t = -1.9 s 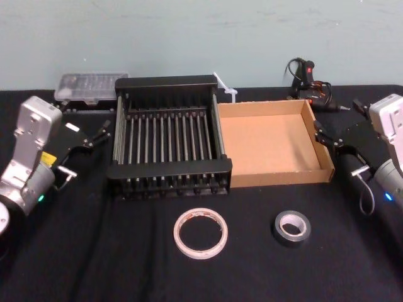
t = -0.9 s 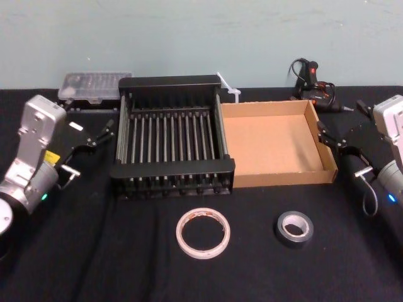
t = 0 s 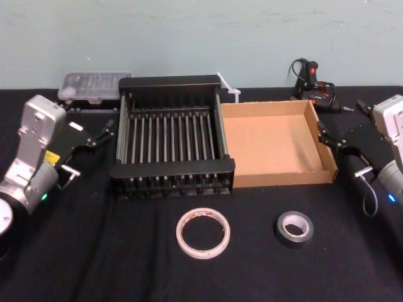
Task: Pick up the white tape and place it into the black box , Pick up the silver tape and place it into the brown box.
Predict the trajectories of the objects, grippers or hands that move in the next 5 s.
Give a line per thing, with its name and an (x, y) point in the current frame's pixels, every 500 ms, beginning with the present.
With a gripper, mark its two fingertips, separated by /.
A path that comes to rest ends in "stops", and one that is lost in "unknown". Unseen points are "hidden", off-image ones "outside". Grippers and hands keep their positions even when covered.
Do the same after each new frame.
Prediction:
robot's right gripper: (320, 122)/(356, 104) (320, 122)/(356, 104) (323, 124)/(360, 106) (321, 142)/(356, 123) (316, 167)/(350, 147) (312, 193)/(343, 170) (303, 212)/(332, 191) (297, 218)/(325, 198) (293, 218)/(322, 198) stops

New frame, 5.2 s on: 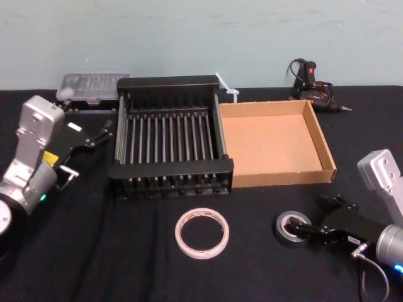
silver tape roll: (293, 229) (296, 227) (298, 224) (301, 222) (301, 218) (302, 214) (306, 195) (312, 173) (309, 157) (302, 146) (293, 138)
robot's right gripper: (292, 219)/(320, 200) (292, 219)/(320, 200) (297, 215)/(315, 203) (305, 211)/(310, 208) (305, 211)/(310, 208) (305, 203)/(311, 199) (314, 187)/(319, 183) (323, 161)/(329, 158) (319, 146)/(325, 143) (311, 134)/(317, 132) (301, 128)/(307, 126)

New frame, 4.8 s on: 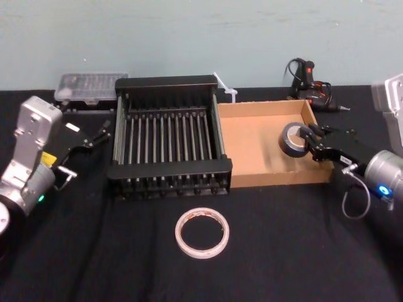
silver tape roll: (296, 140) (289, 136) (282, 132) (280, 130) (279, 142) stops
robot's right gripper: (304, 130)/(310, 127) (296, 124)/(301, 122) (290, 122)/(295, 120) (290, 121)/(295, 118) (284, 122)/(298, 116) (278, 125)/(305, 114) (278, 125)/(307, 113) (280, 133)/(308, 118) (280, 152)/(307, 131) (278, 172)/(301, 148) (268, 199)/(287, 170)

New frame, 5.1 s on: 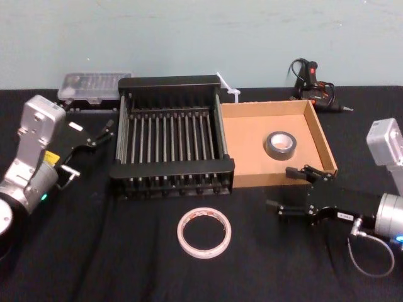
robot's right gripper: (265, 202)/(284, 173) (251, 212)/(269, 183) (236, 217)/(254, 189) (224, 220)/(241, 192) (213, 222)/(229, 192) (204, 223)/(220, 194) (203, 226)/(219, 197) (203, 228)/(219, 198) (204, 229)/(220, 199) stops

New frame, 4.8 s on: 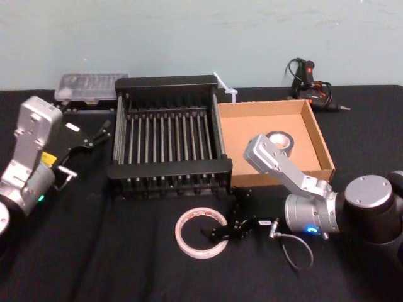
white tape roll: (202, 233) (204, 234) (207, 234) (209, 235) (212, 235) (213, 236) (214, 233) (217, 216) (220, 193) (222, 169) (217, 152)
robot's right gripper: (205, 228)/(221, 199) (208, 223)/(218, 204) (210, 220)/(217, 206) (213, 216)/(216, 211) (214, 215)/(216, 211) (214, 215)/(216, 211) (214, 209)/(215, 205) (218, 194)/(220, 190) (227, 168)/(229, 164) (232, 149)/(234, 145) (230, 127)/(232, 124)

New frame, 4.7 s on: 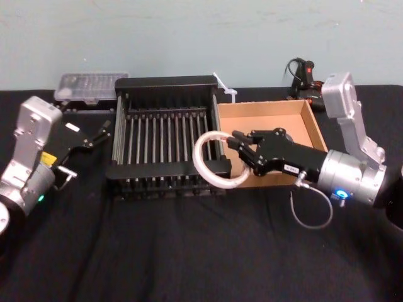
white tape roll: (222, 160) (214, 146) (206, 132) (195, 121) (182, 114) (177, 114) (176, 116) (179, 128) (179, 147) stops
robot's right gripper: (231, 138)/(234, 135) (227, 122)/(230, 120) (218, 113)/(221, 111) (206, 104)/(209, 101) (193, 98)/(196, 95) (187, 100)/(189, 98) (187, 99)/(189, 97) (187, 99)/(190, 97) (180, 103)/(193, 92) (176, 108)/(198, 89) (179, 106)/(203, 88)

